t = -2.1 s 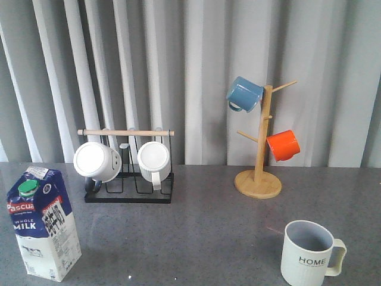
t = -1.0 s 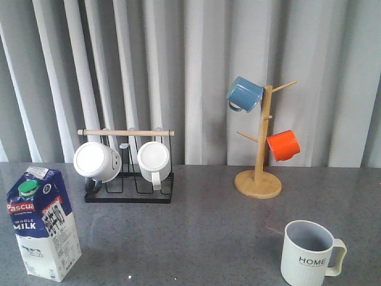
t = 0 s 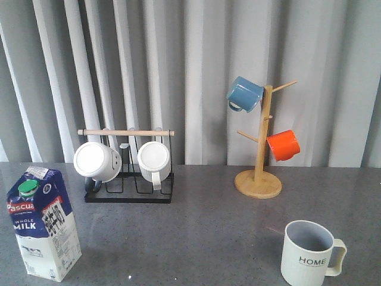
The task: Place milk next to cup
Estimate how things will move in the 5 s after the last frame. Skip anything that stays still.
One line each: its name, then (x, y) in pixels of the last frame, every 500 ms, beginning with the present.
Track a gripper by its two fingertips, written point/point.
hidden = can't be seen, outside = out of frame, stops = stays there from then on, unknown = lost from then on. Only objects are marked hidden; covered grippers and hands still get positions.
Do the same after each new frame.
white HOME mug: (310, 254) (310, 254) (310, 254) (310, 254) (310, 254) (310, 254) (304, 249) (269, 231) (212, 222) (212, 238) (212, 254)
robot's right gripper: outside outside outside (378, 242)/outside (355, 271)/outside (342, 273)/(370, 274) (322, 258)/(341, 257) (303, 208)/(304, 208) (234, 226)/(235, 225) (238, 252)/(239, 251) (232, 265)/(243, 260)

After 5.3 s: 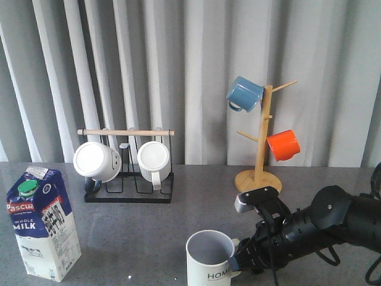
blue and white milk carton: (44, 224) (44, 224) (44, 224) (44, 224) (44, 224) (44, 224) (44, 224) (44, 224) (44, 224) (63, 201) (86, 174)
robot's left gripper: outside outside outside outside outside outside/(32, 153) outside/(36, 172) (7, 178)/(42, 181) (17, 189)/(51, 192) (19, 197)/(49, 200) (25, 194)/(45, 196)
robot's right gripper: (233, 266)/(246, 260) (255, 255)/(264, 251) outside outside stops

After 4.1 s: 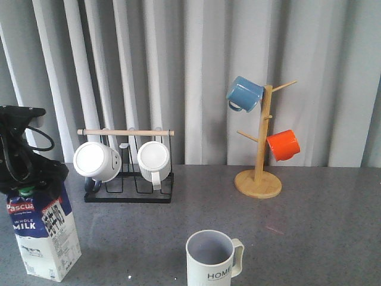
blue and white milk carton: (44, 224) (67, 197) (89, 170) (111, 156) (131, 194) (144, 220) (147, 225) stops
robot's left gripper: (18, 192)/(52, 195) (20, 197)/(47, 200) (29, 186)/(49, 187) (98, 120)/(114, 120) (122, 155)/(138, 156) (123, 197)/(140, 197) (129, 198)/(145, 198) (128, 197)/(146, 197) (121, 189)/(148, 190) (110, 161)/(138, 161) (31, 76)/(46, 75)

